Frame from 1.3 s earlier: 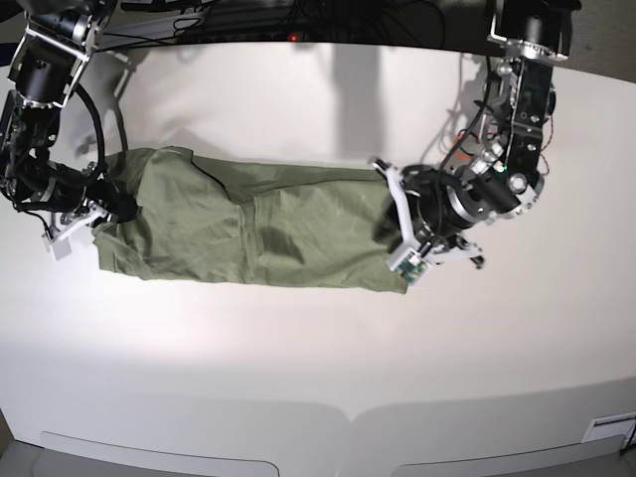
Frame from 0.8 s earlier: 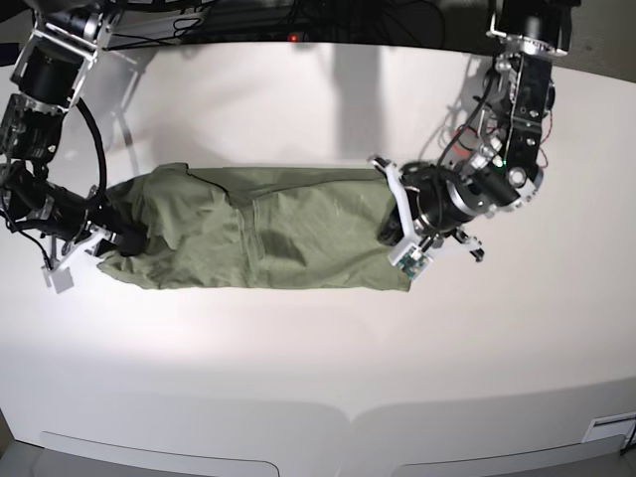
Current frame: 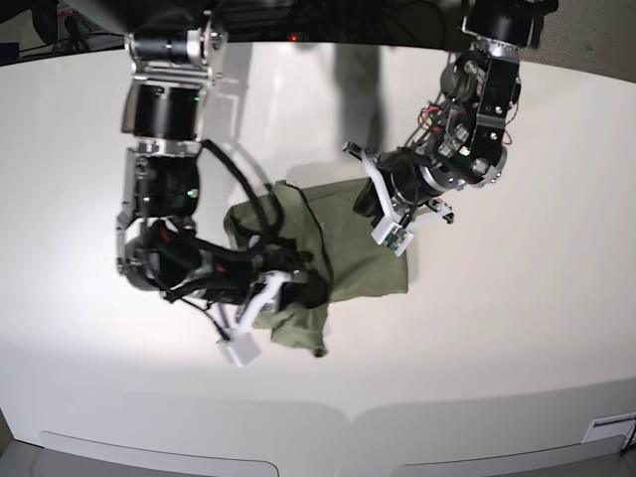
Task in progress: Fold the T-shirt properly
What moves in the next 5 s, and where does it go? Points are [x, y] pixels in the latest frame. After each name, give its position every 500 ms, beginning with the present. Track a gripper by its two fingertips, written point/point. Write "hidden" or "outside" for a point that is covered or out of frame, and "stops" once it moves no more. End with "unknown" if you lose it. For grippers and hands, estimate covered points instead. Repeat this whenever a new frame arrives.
olive green T-shirt: [318, 252] [319, 250] [320, 248] [321, 249] [319, 249] [316, 249] [313, 248] [311, 248] [311, 233] [321, 208] [342, 182]
robot's left gripper: [353, 197]/[353, 197] [358, 212]/[358, 212] [420, 291]/[420, 291] [483, 327]/[482, 327] [471, 321]/[471, 321] [366, 299]/[366, 299] [356, 188]/[356, 188] [370, 202]/[370, 202] [374, 229]/[373, 229] [382, 243]/[382, 243] [381, 244]/[381, 243]
robot's right gripper: [311, 307]/[309, 308] [328, 281]/[326, 282] [333, 276]/[326, 279] [392, 231]/[386, 236] [417, 313]/[412, 318] [328, 353]/[319, 357] [273, 307]/[265, 310] [264, 287]/[257, 289] [258, 235]/[252, 236] [292, 159]/[286, 162] [339, 134]/[334, 136]

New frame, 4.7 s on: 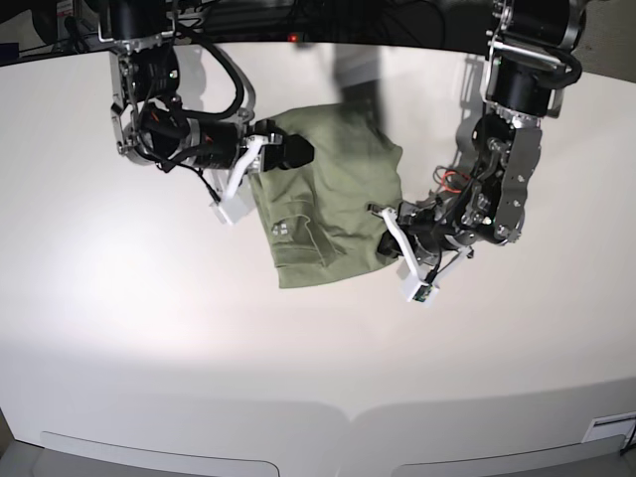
olive green T-shirt: [330, 193] [351, 175] [354, 172] [350, 176] [334, 197] stops
robot's left gripper: [382, 244]/[382, 244] [377, 240]/[377, 240] [422, 236]/[422, 236] [441, 230]/[440, 230] [441, 233]/[441, 233] [494, 315]/[493, 315] [561, 197]/[561, 197] [603, 82]/[603, 82] outside outside outside
robot's right gripper: [317, 143]/[311, 146] [361, 121]/[355, 124] [354, 116]/[348, 120] [324, 140]/[318, 144] [302, 175]/[295, 181] [251, 277]/[241, 285] [141, 136]/[131, 142] [126, 22]/[116, 27] outside outside [236, 9]/[230, 11]

